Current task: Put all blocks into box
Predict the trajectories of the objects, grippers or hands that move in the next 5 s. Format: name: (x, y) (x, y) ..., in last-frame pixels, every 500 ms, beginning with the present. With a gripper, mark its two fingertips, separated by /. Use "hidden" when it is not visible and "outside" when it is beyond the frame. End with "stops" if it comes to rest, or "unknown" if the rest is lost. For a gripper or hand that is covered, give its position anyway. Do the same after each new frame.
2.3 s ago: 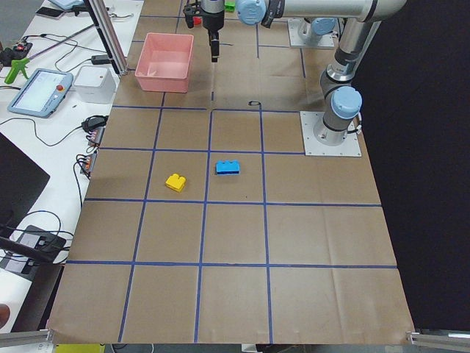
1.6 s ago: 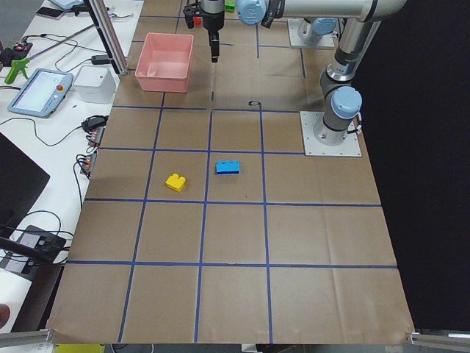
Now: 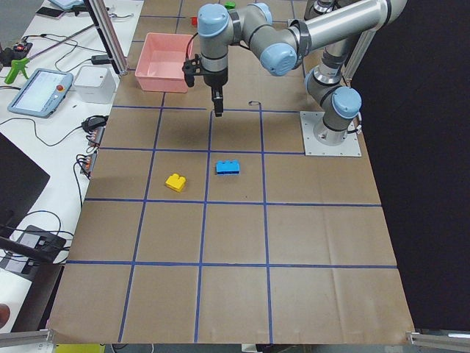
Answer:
blue block: (228, 168) (228, 168) (228, 168) (228, 168) (228, 168) (228, 168) (228, 168) (224, 164) (216, 153) (187, 116) (180, 83)
robot's left gripper: (222, 127)/(220, 107) (234, 152)/(231, 132) (232, 164)/(228, 145) (218, 167)/(215, 150) (220, 172)/(218, 155) (223, 178)/(221, 161) (224, 177)/(223, 163) (223, 175)/(222, 164) (211, 163)/(211, 150) (182, 126)/(183, 113) (170, 69)/(170, 59)
robot's right gripper: outside outside outside outside (225, 2)/outside (227, 7)/outside (230, 9)/(232, 1) (231, 10)/(233, 2) (230, 10)/(232, 2) (230, 10)/(231, 4) (228, 6)/outside

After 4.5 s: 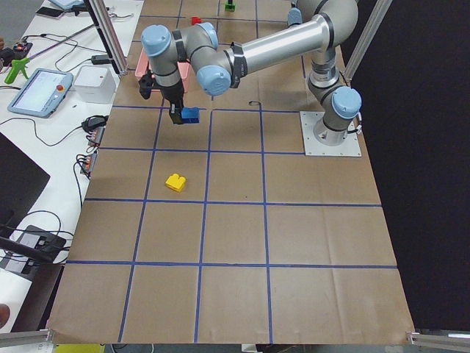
blue block: (187, 115) (180, 83) (174, 50) (170, 63) (169, 72) (170, 76) (170, 78) hidden hidden hidden hidden
green block: (230, 7) hidden hidden hidden hidden hidden hidden hidden (162, 63) stops
robot's left gripper: (182, 125)/(183, 113) (170, 69)/(170, 58) (171, 54)/(171, 45) (164, 67)/(164, 58) (161, 64)/(162, 50) (163, 61)/(163, 46) (169, 85)/(171, 69) (167, 126)/(173, 107) (165, 160)/(176, 141) (164, 181)/(176, 163) (167, 189)/(178, 172)
robot's right gripper: (230, 10)/(231, 4) (228, 5)/outside outside outside outside outside (163, 19)/(158, 12) (160, 31)/(154, 24) (164, 32)/(154, 21) (168, 23)/(160, 12) (184, 5)/outside

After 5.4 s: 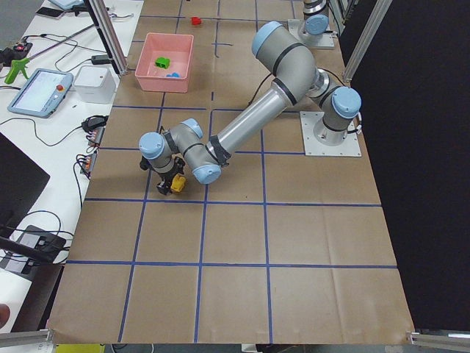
yellow block: (175, 182) (175, 183) (171, 162) (165, 127) (158, 92) (157, 66) (159, 57) hidden hidden hidden hidden
red block: (196, 21) (196, 21) hidden hidden hidden hidden hidden (192, 1) (180, 1) (164, 2) (156, 18)
robot's left gripper: (171, 192)/(182, 174) (175, 190)/(183, 178) (170, 185)/(177, 173) (158, 151)/(166, 139) (154, 100)/(157, 89) (162, 66)/(161, 56) (161, 70)/(159, 60) (161, 70)/(159, 56) (172, 60)/(171, 46) (199, 62)/(200, 48) (217, 60)/(217, 45)
robot's right gripper: (189, 3)/outside (190, 11)/(193, 2) (193, 20)/(195, 11) (198, 25)/(199, 16) (198, 26)/(199, 18) (198, 26)/(199, 21) (197, 22)/(198, 18) (195, 7)/(195, 3) outside (168, 8)/(166, 3) (160, 25)/(157, 20)

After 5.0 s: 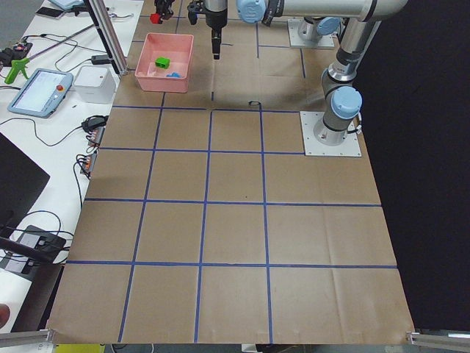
red block: (156, 18) (159, 40) (162, 56) stops
robot's right gripper: (160, 26)/(157, 21) (159, 27)/(154, 18) (161, 21)/(154, 7) (182, 11)/outside outside outside outside outside outside outside outside

